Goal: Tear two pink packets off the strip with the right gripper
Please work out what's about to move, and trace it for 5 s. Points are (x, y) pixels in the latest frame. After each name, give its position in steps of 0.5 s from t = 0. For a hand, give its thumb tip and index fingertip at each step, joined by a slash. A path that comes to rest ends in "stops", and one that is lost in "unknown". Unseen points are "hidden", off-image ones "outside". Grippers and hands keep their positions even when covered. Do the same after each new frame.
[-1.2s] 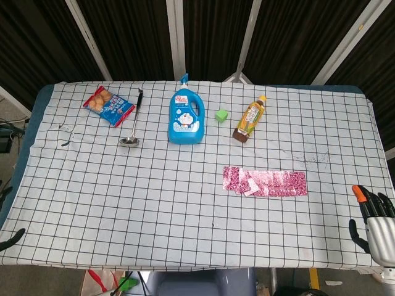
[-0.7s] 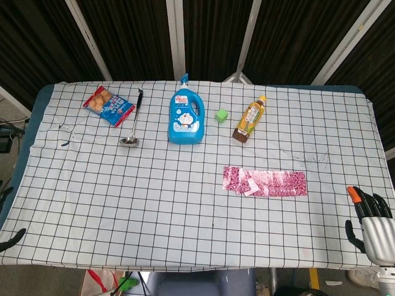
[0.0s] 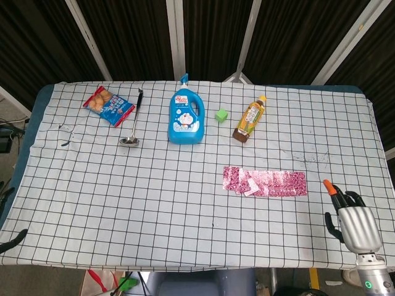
pink patterned card: (231, 178) (231, 178) (231, 178) (231, 178) (231, 178) (230, 178) (224, 179) (215, 182) (212, 183) stops
left robot hand: (27, 231) (26, 229) (24, 228) (22, 227) (20, 226) (20, 226) (19, 226) stops
right robot hand: (327, 213)/(325, 181) (287, 203)/(277, 176) (255, 200)/(244, 180) (242, 202)/(230, 181) (241, 198)/(229, 177) (241, 199)/(229, 178) (232, 200)/(221, 179) (221, 200)/(210, 181) (220, 197)/(209, 178) (232, 196)/(219, 175) (245, 197)/(233, 176)

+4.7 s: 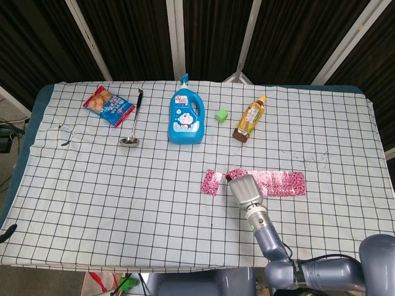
pink patterned card: (238, 181) (238, 181) (239, 182) (239, 189) (237, 194) (236, 201) (236, 203) (236, 203) (234, 205) (233, 215) (233, 225)
right robot hand: (238, 196)/(225, 175) (249, 197)/(238, 177) (253, 200)/(241, 179) (255, 207)/(242, 188) (252, 215)/(238, 195) (252, 225)/(238, 206) (255, 229)/(240, 208) (255, 222)/(241, 203) (253, 224)/(239, 204) (254, 234)/(238, 214) (256, 239)/(240, 216)

